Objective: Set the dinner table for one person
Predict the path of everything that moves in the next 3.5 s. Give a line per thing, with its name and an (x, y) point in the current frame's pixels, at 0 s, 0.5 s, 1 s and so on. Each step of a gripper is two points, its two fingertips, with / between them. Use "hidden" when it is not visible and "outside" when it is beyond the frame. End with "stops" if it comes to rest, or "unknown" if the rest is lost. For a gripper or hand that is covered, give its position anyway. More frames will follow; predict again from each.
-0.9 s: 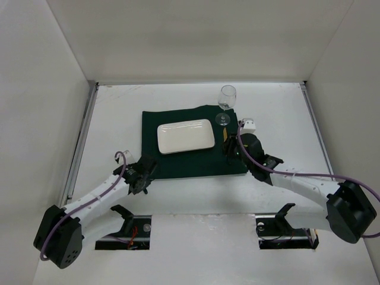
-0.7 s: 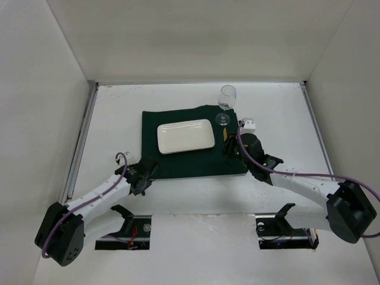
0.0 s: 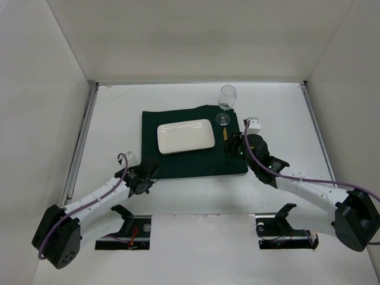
robot's left gripper: (142, 186)/(145, 184) (137, 182)/(139, 180) (149, 165)/(152, 165) (151, 157)/(154, 157) (150, 161)/(153, 161) (146, 161)/(153, 161) (140, 144)/(147, 142) (109, 166)/(115, 158)
robot's right gripper: (223, 142)/(229, 142) (226, 140)/(231, 141) (225, 141)/(231, 142) (225, 142)/(231, 142) (224, 143)/(230, 143) (224, 143)/(230, 144) (237, 139)/(245, 141) (263, 135)/(270, 141)

